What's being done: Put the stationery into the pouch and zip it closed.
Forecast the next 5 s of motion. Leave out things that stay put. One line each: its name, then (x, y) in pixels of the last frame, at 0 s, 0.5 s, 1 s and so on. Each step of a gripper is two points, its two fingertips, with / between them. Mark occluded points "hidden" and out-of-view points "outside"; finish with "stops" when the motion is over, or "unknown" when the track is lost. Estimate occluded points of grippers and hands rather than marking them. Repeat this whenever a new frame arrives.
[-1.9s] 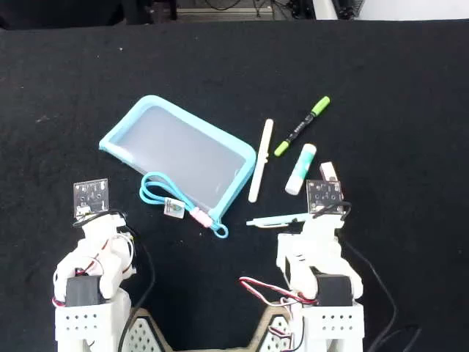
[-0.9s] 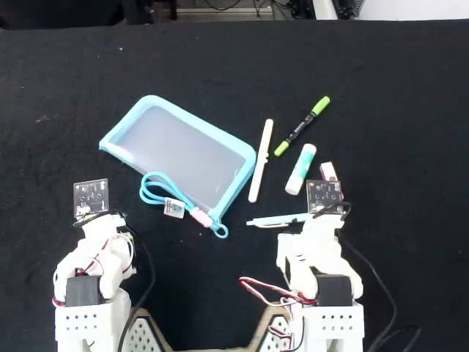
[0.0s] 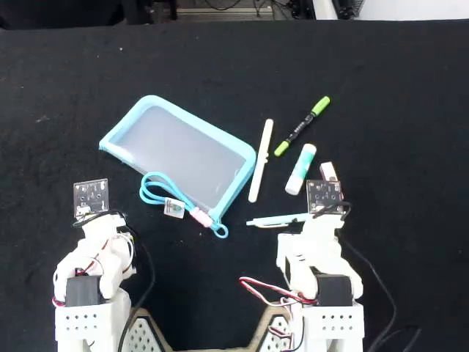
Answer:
left gripper: (110, 245)/(114, 246) (110, 245)/(114, 246) (110, 245)/(114, 246) (101, 228)/(106, 228) (92, 211)/(97, 211) (42, 178)/(48, 177) (62, 161)/(67, 161) (60, 167)/(65, 166) (57, 173)/(62, 171) stops
right gripper: (297, 239)/(302, 238) (297, 239)/(302, 238) (297, 239)/(302, 238) (291, 215)/(297, 215) (286, 191)/(292, 191) (284, 183)/(289, 181) (295, 169)/(302, 168) (252, 188)/(268, 174) (209, 207)/(235, 180) (193, 235)/(218, 207) (196, 232)/(218, 207)

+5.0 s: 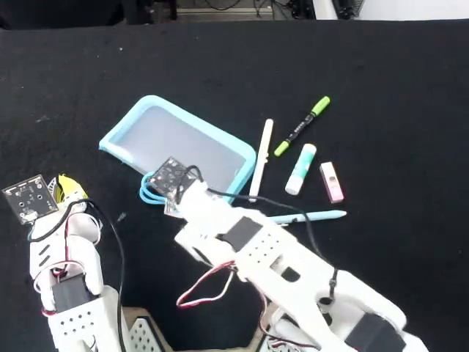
translucent pouch with blue zipper: (181, 155) (181, 155) (182, 153) (183, 150) (184, 150) (184, 150) (179, 144) (175, 136) (172, 129) (172, 128) (177, 137)
right gripper: (196, 232)/(218, 207) (201, 231)/(221, 207) (202, 228)/(223, 205) (204, 226)/(224, 204) (211, 234)/(225, 209) (217, 229)/(235, 209) (213, 213)/(228, 200) (208, 207)/(217, 194) (205, 207)/(213, 191) (204, 209)/(212, 191) (213, 217)/(221, 198)

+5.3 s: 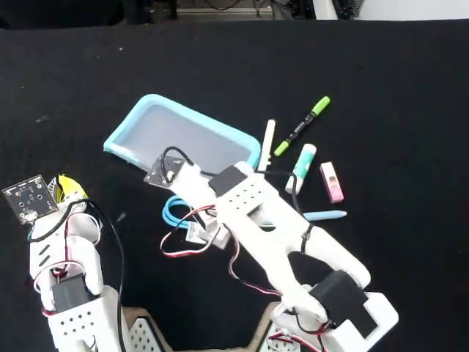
translucent pouch with blue zipper: (185, 150) (184, 148) (181, 143) (168, 128) (169, 129) (168, 131) (168, 133) (168, 135) (168, 135) (168, 140) (170, 152)
left gripper: (56, 176)/(61, 174) (56, 176)/(61, 174) (56, 176)/(61, 174) (56, 176)/(61, 174) (56, 176)/(61, 174) (56, 176)/(61, 174) (56, 176)/(61, 174) (56, 176)/(61, 174) (56, 176)/(61, 174) (60, 176)/(65, 174) (71, 174)/(76, 173)
right gripper: (225, 226)/(234, 207) (223, 214)/(238, 197) (220, 201)/(239, 187) (211, 188)/(230, 177) (218, 205)/(235, 190) (221, 210)/(236, 195) (231, 209)/(242, 197) (239, 208)/(246, 199) (236, 212)/(244, 204) (231, 219)/(238, 212) (221, 230)/(228, 224)

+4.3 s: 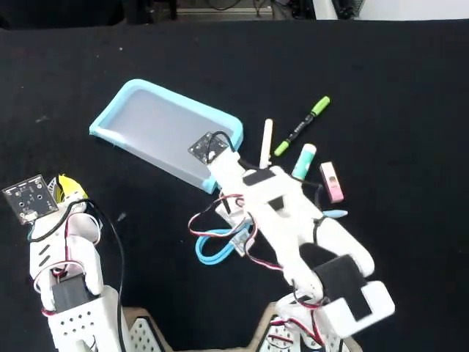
translucent pouch with blue zipper: (168, 135) (169, 147) (171, 160) (172, 161) (173, 163) stops
left gripper: (56, 176)/(61, 174) (67, 175)/(72, 173) (78, 174)/(83, 173) (72, 175)/(78, 174) (67, 176)/(73, 175) (64, 177)/(69, 176) stops
right gripper: (235, 215)/(243, 207) (225, 226)/(232, 219) (215, 237)/(221, 232) (217, 239)/(224, 233) (219, 241)/(226, 233) (219, 241)/(228, 232) (218, 238)/(229, 228) (218, 240)/(231, 229) (219, 240)/(231, 230) (224, 237)/(231, 230) (234, 230)/(240, 224)

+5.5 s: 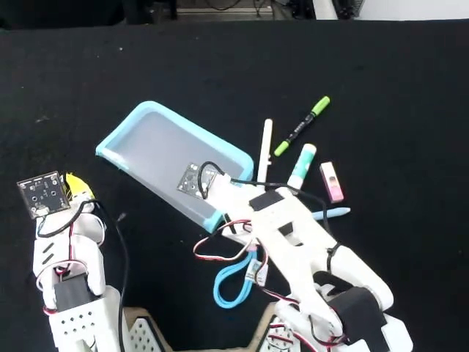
translucent pouch with blue zipper: (176, 164) (158, 157) (154, 149) stops
left gripper: (62, 175)/(67, 173) (84, 171)/(89, 170) (88, 170)/(94, 170) (83, 171)/(88, 171) (88, 171)/(94, 170) (94, 170)/(100, 169) (97, 169)/(103, 169) (97, 169)/(103, 169) (97, 169)/(103, 169) (96, 169)/(101, 169) (89, 171)/(94, 169)
right gripper: (232, 227)/(237, 222) (196, 221)/(201, 217) (189, 216)/(193, 211) (196, 222)/(201, 217) (196, 221)/(202, 215) (196, 220)/(204, 213) (195, 220)/(205, 211) (196, 218)/(209, 207) (199, 220)/(211, 206) (199, 224)/(206, 213) (199, 216)/(204, 210)

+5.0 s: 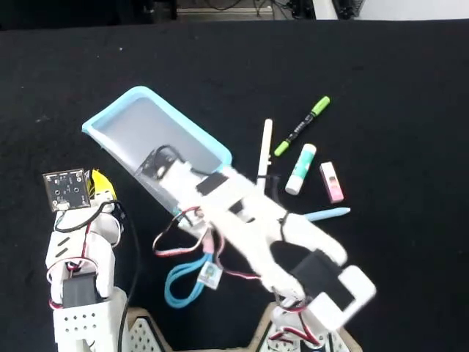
translucent pouch with blue zipper: (157, 150) (152, 142) (150, 135) stops
left gripper: (89, 171)/(94, 169) (111, 170)/(130, 168) (123, 173)/(146, 173) (143, 189)/(174, 193) (129, 172)/(161, 173) (135, 176)/(167, 179) (135, 178)/(167, 181) (137, 191)/(168, 194) (138, 188)/(169, 191) (136, 182)/(167, 183) (139, 190)/(169, 192)
right gripper: (199, 216)/(204, 210) (187, 195)/(191, 190) (177, 181)/(181, 177) (177, 181)/(181, 177) (177, 181)/(181, 177) (177, 181)/(181, 177) (177, 181)/(181, 177) (177, 181)/(181, 177) (177, 181)/(181, 177) (171, 189)/(176, 185) (168, 192)/(172, 188)

